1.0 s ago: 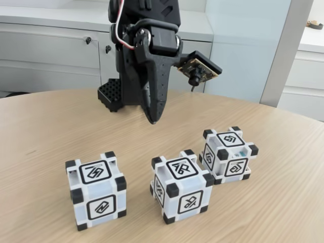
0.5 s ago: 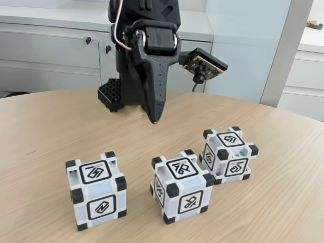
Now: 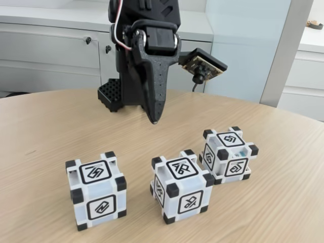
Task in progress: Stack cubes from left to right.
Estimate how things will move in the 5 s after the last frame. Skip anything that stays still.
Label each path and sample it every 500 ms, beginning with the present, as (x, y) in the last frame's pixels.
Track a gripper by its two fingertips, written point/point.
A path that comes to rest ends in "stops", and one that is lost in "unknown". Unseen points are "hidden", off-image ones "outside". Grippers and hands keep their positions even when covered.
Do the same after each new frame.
white marker cube with teal interior: (228, 155) (228, 155) (228, 155) (228, 155) (223, 151) (225, 126) (204, 101) (115, 104) (94, 115) (94, 123) (87, 122)
black robot gripper: (153, 122)/(155, 123) (156, 101)/(159, 102) (173, 122)/(186, 139) (201, 127)/(246, 156) (212, 129)/(258, 159) (210, 119)/(240, 147) (189, 99)/(221, 119) (115, 108)/(117, 129) (97, 119)/(92, 144) (97, 128)/(93, 155) (92, 126)/(84, 154)

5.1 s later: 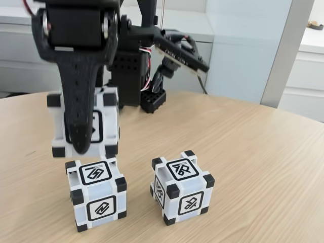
white marker cube with teal interior: (85, 121) (86, 134) (88, 157) stops
pale blue marker cube with black corners: (182, 186) (182, 186) (182, 186) (182, 186) (181, 184) (186, 159) (167, 97) (90, 68) (84, 100) (87, 114) (81, 119)
black robot gripper: (91, 125)/(82, 153) (91, 136)/(83, 169) (92, 136)/(82, 175) (143, 106)/(167, 135) (168, 145)/(191, 195) (175, 149)/(194, 182) (154, 89)/(176, 110) (93, 69)/(88, 84) (89, 97)/(82, 118) (91, 105)/(90, 133) (103, 60)/(114, 60)

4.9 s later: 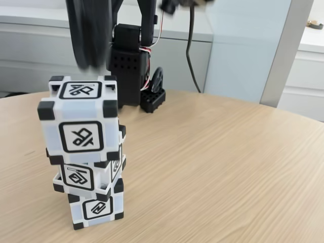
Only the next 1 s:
black robot gripper: (84, 69)/(96, 68) (181, 25)/(185, 26) (167, 121)/(169, 123)

